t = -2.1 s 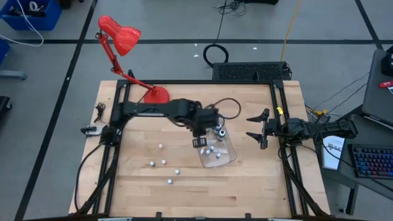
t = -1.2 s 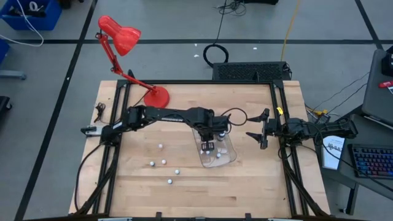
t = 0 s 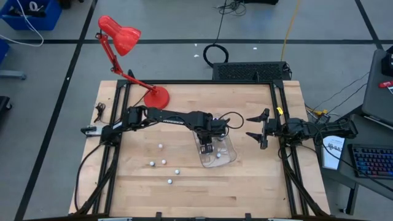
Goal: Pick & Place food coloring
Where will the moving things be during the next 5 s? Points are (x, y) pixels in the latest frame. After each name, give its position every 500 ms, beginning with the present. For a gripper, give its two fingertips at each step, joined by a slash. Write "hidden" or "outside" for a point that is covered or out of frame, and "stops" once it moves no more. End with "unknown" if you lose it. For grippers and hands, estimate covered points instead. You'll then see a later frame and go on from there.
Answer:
robot's left gripper: (206, 138)/(207, 141) (207, 138)/(208, 141) (208, 138)/(209, 141) (207, 136)/(208, 140) (195, 134)/(196, 138) (177, 137)/(179, 141) (159, 138)/(162, 141) (157, 140)/(163, 144) (158, 144)/(164, 148) stops

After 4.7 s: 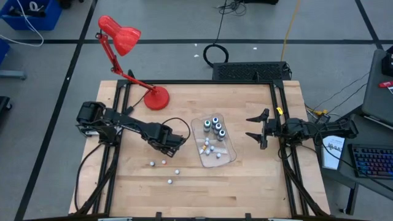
robot's left gripper: (157, 144)/(163, 148) (158, 145)/(162, 147) (163, 143)/(165, 145) (194, 136)/(195, 138) (209, 149)/(209, 152) (210, 151)/(210, 154) (209, 153)/(209, 155) (204, 140)/(204, 142) (201, 131)/(202, 133) (200, 135)/(200, 137) (201, 135)/(201, 137)

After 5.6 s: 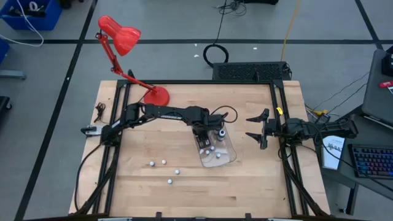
robot's left gripper: (200, 132)/(202, 138) (191, 133)/(193, 139) (181, 159)/(182, 166) (177, 170)/(178, 177) (177, 166)/(179, 173) (177, 168)/(179, 174) (177, 168)/(179, 174) (178, 168)/(180, 175) (177, 168)/(179, 175) (179, 170)/(179, 171) (189, 164)/(189, 167)

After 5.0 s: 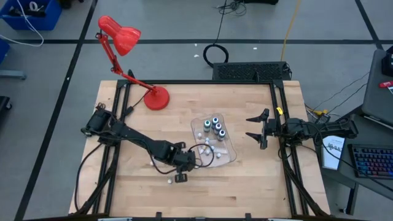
small white-capped food coloring bottle: hidden hidden hidden hidden (208, 157) (210, 145) (212, 135) (212, 131) (213, 129) stops
robot's left gripper: (189, 164)/(189, 167) (196, 160)/(194, 168) (197, 162)/(195, 169) (194, 166)/(194, 168) (204, 167)/(203, 169) (212, 145)/(211, 148) (215, 132)/(215, 135) (216, 130)/(215, 133) (216, 128)/(216, 131) stops
robot's right gripper: (245, 132)/(246, 120) (245, 132)/(246, 120) (244, 132)/(245, 121) (244, 133)/(245, 121) (244, 133)/(245, 121) (247, 127)/(247, 116) (247, 123)/(249, 112) (241, 122)/(243, 111) (212, 131)/(215, 118) stops

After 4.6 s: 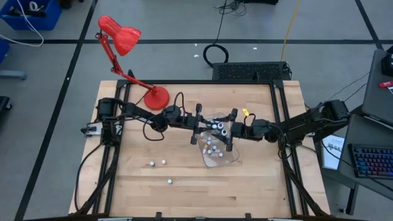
small white-capped food coloring bottle: (214, 126) (214, 127) (214, 127) (216, 129) (220, 137) (221, 143) (221, 144) (220, 144) (220, 139) (219, 132) (217, 125)
robot's left gripper: (216, 126)/(216, 129) (216, 127)/(216, 129) (216, 127)/(216, 129) (216, 127)/(216, 130) (216, 121)/(214, 131) (216, 122)/(214, 133) (216, 123)/(214, 133) (216, 123)/(214, 134) (216, 127)/(214, 138) (217, 120)/(216, 130) (216, 120)/(215, 131)
robot's right gripper: (211, 132)/(213, 120) (211, 132)/(213, 120) (212, 129)/(213, 122) (212, 128)/(213, 126) (216, 137)/(216, 135) (218, 143)/(218, 141) (218, 144)/(218, 142) (218, 146)/(218, 144) (218, 139)/(218, 137) (214, 129)/(214, 127) (214, 127)/(215, 124)

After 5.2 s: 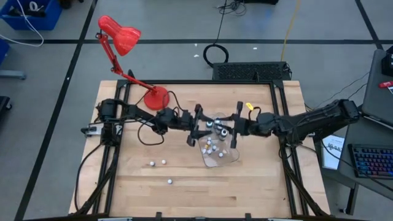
small white-capped food coloring bottle: (217, 122) (217, 121) (217, 121) (217, 122) (218, 122) (217, 122) (211, 122) (208, 126) (208, 128) (210, 130) (213, 132)
robot's left gripper: (215, 121)/(213, 132) (217, 113)/(216, 125) (222, 115)/(221, 126) (222, 114)/(221, 126) (221, 118)/(220, 124) (220, 120)/(220, 123) (210, 124)/(210, 127) (206, 126)/(206, 129) (205, 128)/(205, 130) (205, 127)/(205, 130) (206, 125)/(205, 134)
robot's right gripper: (215, 122)/(215, 120) (214, 120)/(215, 118) (214, 121)/(215, 118) (214, 122)/(215, 120) (216, 123)/(216, 120) (217, 128)/(219, 118) (215, 127)/(217, 118) (208, 133)/(209, 125) (206, 132)/(207, 125) (207, 127)/(207, 126) (218, 135)/(218, 134)

